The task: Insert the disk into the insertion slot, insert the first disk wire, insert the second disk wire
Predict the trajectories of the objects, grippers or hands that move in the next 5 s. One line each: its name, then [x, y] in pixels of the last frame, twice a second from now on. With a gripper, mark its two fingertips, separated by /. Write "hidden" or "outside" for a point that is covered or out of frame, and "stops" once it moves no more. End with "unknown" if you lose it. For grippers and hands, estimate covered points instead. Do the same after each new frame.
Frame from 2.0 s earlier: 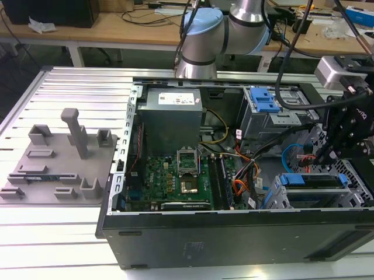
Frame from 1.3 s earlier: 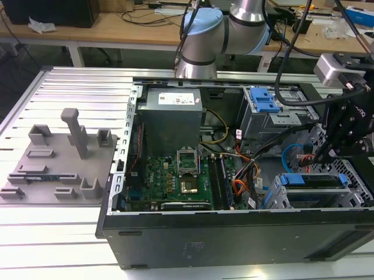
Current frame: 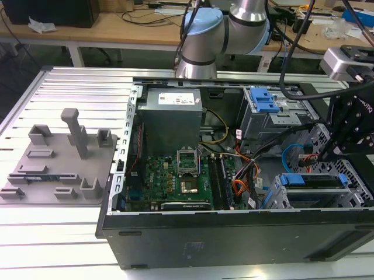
gripper: [328, 155]/[329, 158] [331, 159]/[333, 162] [334, 164]/[335, 168] stops

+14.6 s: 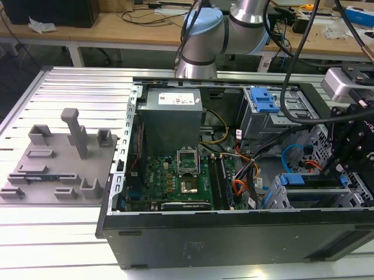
gripper: [330, 171]/[332, 174] [329, 172]/[331, 175] [328, 173]/[330, 177] [328, 166]/[335, 178] [332, 160]/[340, 173] [333, 159]/[341, 172] [333, 159]/[341, 172] [333, 159]/[341, 172] [330, 154]/[337, 166] [326, 154]/[334, 165] [319, 145]/[327, 154]

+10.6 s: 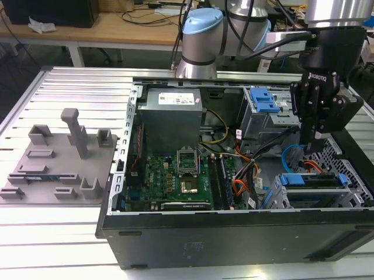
gripper: [306, 144]/[315, 151] [306, 146]/[315, 153] [305, 147]/[315, 153] [305, 147]/[315, 153] [308, 149]/[312, 152] [308, 149]/[311, 152] [308, 150]/[311, 152] [309, 153]/[312, 154] [310, 155]/[312, 157] [315, 155]/[317, 157] [309, 150]/[311, 152]

